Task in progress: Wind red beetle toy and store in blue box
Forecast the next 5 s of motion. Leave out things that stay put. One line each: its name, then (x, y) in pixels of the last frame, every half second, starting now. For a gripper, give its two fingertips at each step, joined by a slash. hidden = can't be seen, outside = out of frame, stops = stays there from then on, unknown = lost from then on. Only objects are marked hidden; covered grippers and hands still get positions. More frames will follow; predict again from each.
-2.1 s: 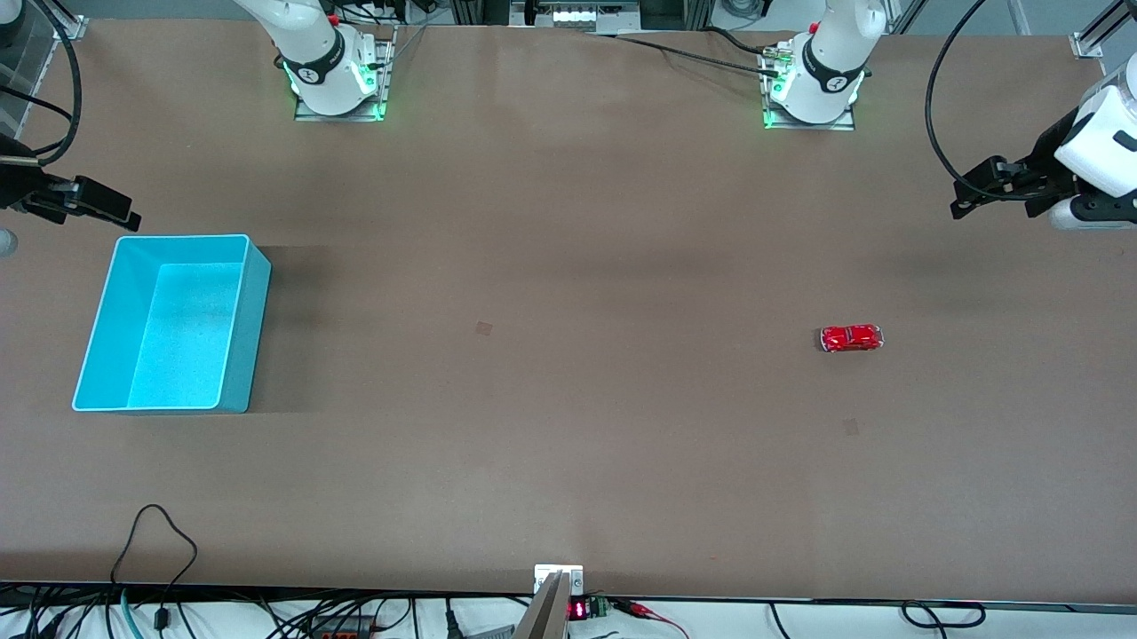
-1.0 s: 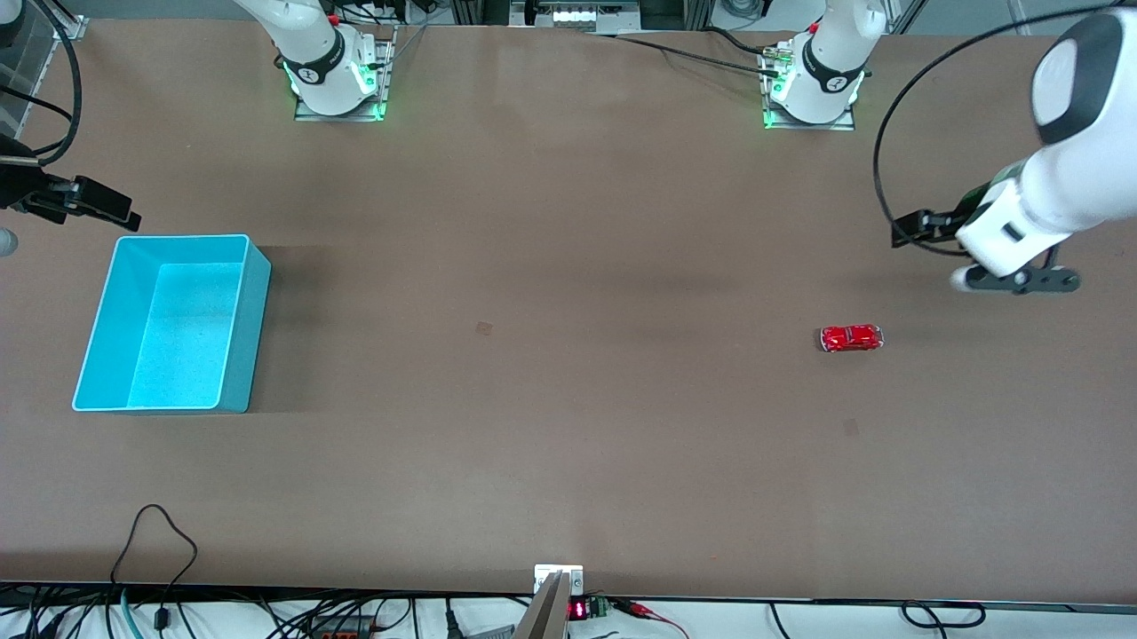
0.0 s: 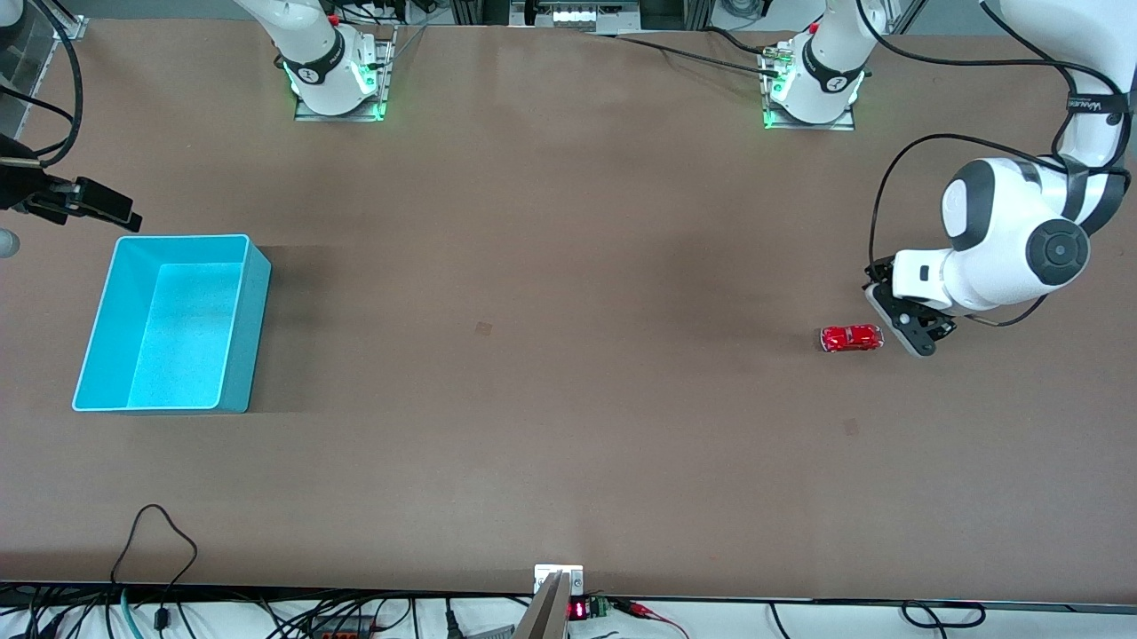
robot's left gripper: (867, 287)/(899, 327) (868, 292)/(883, 339) (858, 304)/(866, 349) (859, 311)/(868, 355) (858, 309)/(867, 353) (855, 310)/(862, 349) (852, 312)/(859, 348) (852, 319)/(856, 344) stops

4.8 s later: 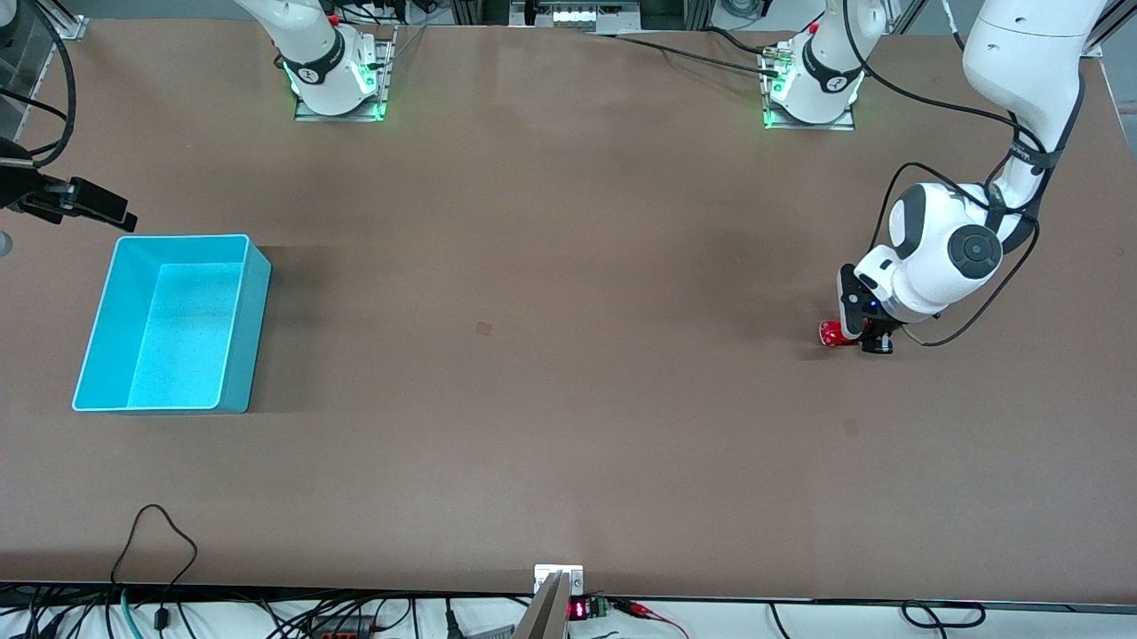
red beetle toy car: (849, 332) (878, 331) (906, 330) (878, 329) (735, 328) (536, 324) (376, 318) (300, 314) stops
robot's left gripper: (852, 322)/(855, 342) (871, 321)/(874, 341) (921, 321)/(923, 341) (912, 306)/(908, 350) (819, 272)/(803, 319) (790, 276)/(813, 328) (871, 317)/(923, 344) (926, 311)/(989, 316) (957, 285)/(1024, 283) (961, 271)/(1028, 268) (958, 275)/(1024, 272)
robot's right gripper: (61, 215)/(127, 222) (62, 215)/(129, 222) (66, 216)/(133, 222) (64, 216)/(131, 222) (64, 216)/(130, 222) (64, 216)/(130, 222) (65, 216)/(131, 222) (102, 233)/(169, 235) (176, 268)/(241, 258) (235, 296)/(280, 265) (271, 318)/(296, 276)

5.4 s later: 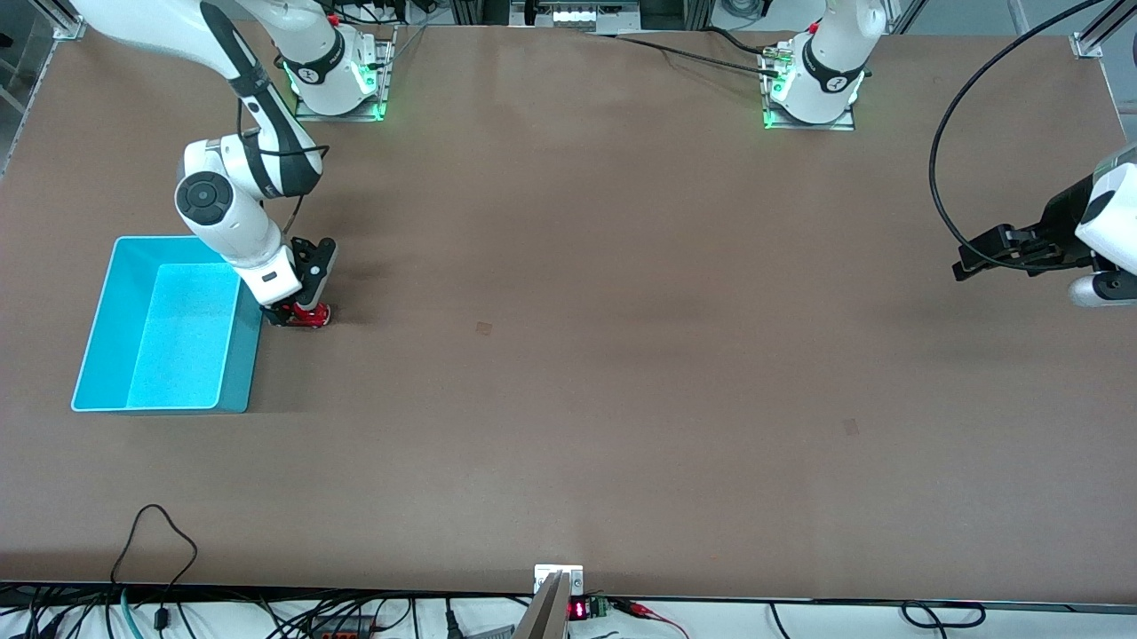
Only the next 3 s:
red beetle toy car: (300, 314) (301, 313) (276, 308) (215, 299) (154, 289) (183, 303) (193, 307)
robot's left gripper: (958, 273)/(1024, 270) (956, 256)/(1023, 253) stops
robot's right gripper: (295, 316)/(313, 275) (287, 327)/(302, 287) (291, 325)/(300, 306) (236, 312)/(260, 299) (130, 280)/(156, 280) (174, 298)/(196, 301) (173, 309)/(203, 313)

